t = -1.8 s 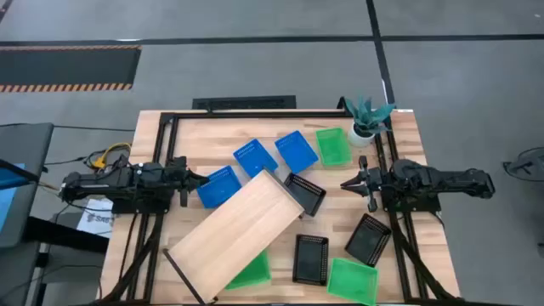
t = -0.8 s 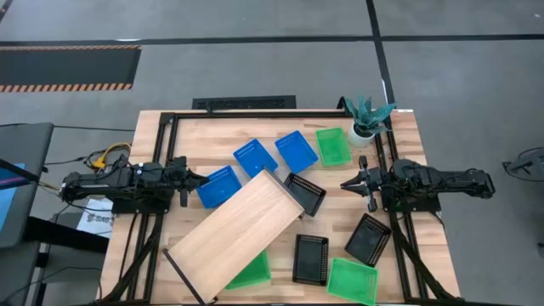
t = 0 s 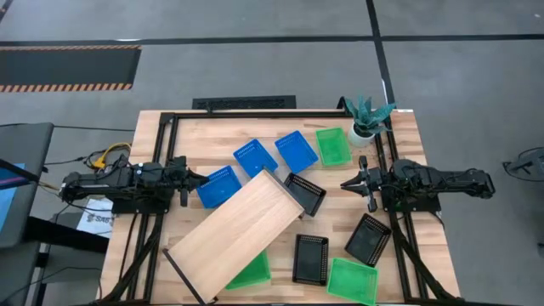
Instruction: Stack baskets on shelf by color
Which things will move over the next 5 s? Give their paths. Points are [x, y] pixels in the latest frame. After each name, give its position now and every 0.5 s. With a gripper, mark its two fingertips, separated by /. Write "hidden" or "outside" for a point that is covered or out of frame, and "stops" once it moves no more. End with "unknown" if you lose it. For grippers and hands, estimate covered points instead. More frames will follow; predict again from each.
blue plastic basket: [297, 151] [297, 151] [297, 151] [297, 151] [297, 151] [297, 151] [297, 151] [297, 151] [297, 151] [304, 129] [279, 163]
robot's left gripper: [209, 180]/[209, 180] [210, 176]/[210, 176] [199, 149]/[199, 149] [185, 132]/[183, 134] [187, 118]/[183, 124] [207, 123]/[210, 128] [213, 137]/[218, 142] [219, 143]/[225, 148] [219, 142]/[225, 147] [218, 139]/[224, 144] [209, 125]/[214, 130]
robot's right gripper: [340, 189]/[340, 185] [340, 184]/[339, 181] [340, 181]/[340, 179] [353, 153]/[352, 150] [373, 134]/[373, 122] [348, 125]/[355, 112] [323, 148]/[329, 135] [309, 172]/[307, 160] [305, 170]/[304, 163] [304, 146]/[304, 146] [285, 177]/[285, 176]

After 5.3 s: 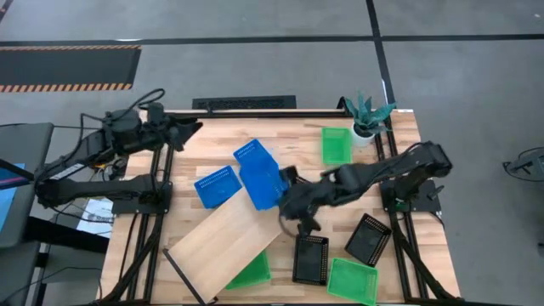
blue plastic basket: [264, 184] [271, 202] [273, 206] stops
blue plastic basket: [256, 160] [256, 160] [256, 160] [256, 160] [256, 160] [256, 160] [256, 160] [257, 158] [262, 164] [268, 177] [274, 190]
robot's left gripper: [195, 118]/[200, 122] [192, 119]/[196, 123] [191, 125]/[196, 129] [196, 136]/[205, 140] [192, 133]/[201, 135] [192, 133]/[201, 134] [192, 133]/[201, 135] [192, 133]/[201, 135] [192, 133]/[201, 136] [190, 132]/[198, 135] [194, 126]/[202, 128]
robot's right gripper: [276, 207]/[276, 206] [287, 224]/[285, 220] [274, 215]/[270, 200] [262, 119]/[269, 108] [255, 142]/[262, 133] [257, 150]/[264, 143] [259, 151]/[266, 144] [264, 150]/[265, 149] [260, 124]/[261, 124] [273, 120]/[273, 120] [287, 174]/[287, 174]

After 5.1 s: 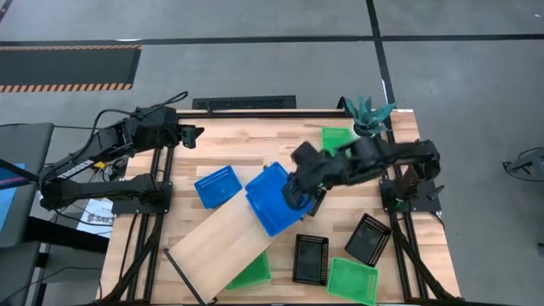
blue plastic basket: [275, 192] [271, 204] stops
blue plastic basket: [218, 187] [218, 187] [218, 187] [218, 187] [218, 187] [218, 187] [218, 187] [219, 180] [218, 155] [212, 109] [218, 108]
robot's left gripper: [194, 126]/[202, 128] [197, 130]/[204, 133] [197, 130]/[204, 133] [203, 132]/[209, 135] [209, 139]/[217, 143] [204, 159]/[211, 166] [203, 170]/[209, 178] [206, 176]/[206, 177] [202, 153]/[203, 153] [194, 113]/[194, 113] [205, 117]/[205, 117]
robot's right gripper: [287, 181]/[288, 181] [280, 188]/[280, 188] [280, 193]/[284, 190] [281, 180]/[289, 173] [306, 169]/[313, 162] [299, 179]/[307, 170] [299, 179]/[306, 170] [299, 177]/[306, 169] [287, 167]/[295, 160] [244, 136]/[253, 131] [230, 130]/[238, 125]

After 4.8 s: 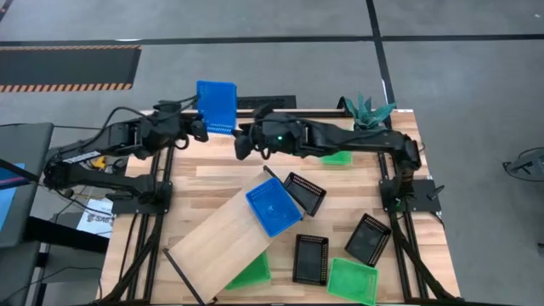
blue plastic basket: [217, 107] [220, 110] [223, 110] [232, 109] [237, 113] [258, 157] [267, 191] [275, 198] stops
robot's left gripper: [201, 114]/[201, 114] [204, 116]/[204, 116] [206, 116]/[206, 116] [216, 116]/[216, 116] [221, 123]/[225, 128] [205, 129]/[207, 140] [186, 123]/[186, 133] stops
robot's right gripper: [231, 131]/[239, 125] [235, 125]/[243, 120] [239, 118]/[247, 113] [245, 113]/[249, 111] [250, 115]/[250, 115] [281, 140]/[281, 140] [275, 194]/[275, 194] [285, 193]/[286, 192] stops

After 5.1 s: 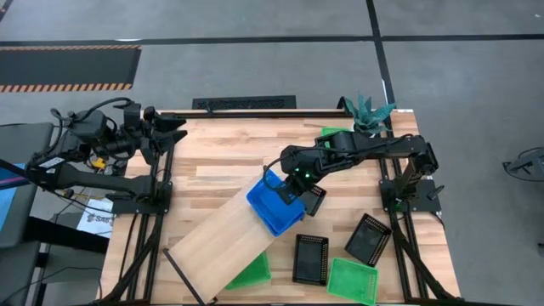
blue plastic basket: [275, 207] [274, 207] [264, 213] [257, 217] stops
blue plastic basket: [275, 207] [274, 207] [264, 212] [257, 216] stops
blue plastic basket: [276, 202] [274, 204] [264, 211] [257, 216] stops
green plastic basket: [337, 146] [337, 146] [337, 146] [337, 146] [337, 146] [337, 146] [337, 146] [337, 147] [336, 143] [326, 126] [295, 121]
robot's left gripper: [186, 121]/[187, 131] [186, 121]/[187, 131] [186, 121]/[187, 131] [186, 120]/[187, 130] [187, 122]/[188, 131] [204, 127]/[208, 135] [210, 128]/[215, 135] [212, 128]/[217, 134] [212, 127]/[217, 133] [204, 125]/[208, 131] [192, 120]/[195, 126]
robot's right gripper: [286, 193]/[288, 191] [284, 194]/[285, 193] [279, 198]/[283, 195] [268, 201]/[274, 197] [270, 190]/[275, 185] [317, 164]/[324, 154] [329, 163]/[334, 153] [331, 166]/[334, 156] [333, 161]/[333, 161] [319, 135]/[319, 135] [294, 132]/[294, 132]

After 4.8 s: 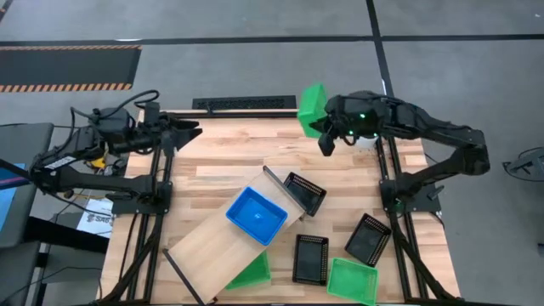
blue plastic basket: [257, 217] [257, 217] [257, 217] [257, 217] [257, 216] [266, 207] [272, 201] stops
blue plastic basket: [257, 216] [257, 216] [257, 216] [257, 216] [257, 215] [266, 206] [272, 201] stops
blue plastic basket: [257, 216] [257, 216] [257, 216] [257, 216] [257, 215] [266, 206] [272, 201] stops
green plastic basket: [314, 110] [266, 136] [235, 193] [224, 231] [239, 238] [246, 237] [246, 233] stops
robot's left gripper: [197, 123]/[200, 129] [184, 117]/[187, 124] [173, 115]/[174, 122] [174, 117]/[175, 124] [174, 117]/[175, 124] [174, 117]/[175, 124] [174, 117]/[175, 124] [174, 119]/[177, 126] [176, 123]/[178, 131] [178, 122]/[176, 130] [176, 126]/[162, 136]
robot's right gripper: [307, 125]/[307, 125] [266, 164]/[266, 164] [243, 220]/[243, 220] [239, 257]/[239, 256] [257, 268]/[257, 267] [268, 258]/[267, 257] [257, 255]/[256, 253] [257, 249]/[252, 241] [283, 253]/[287, 243] [330, 304]/[338, 293] [315, 298]/[321, 285]

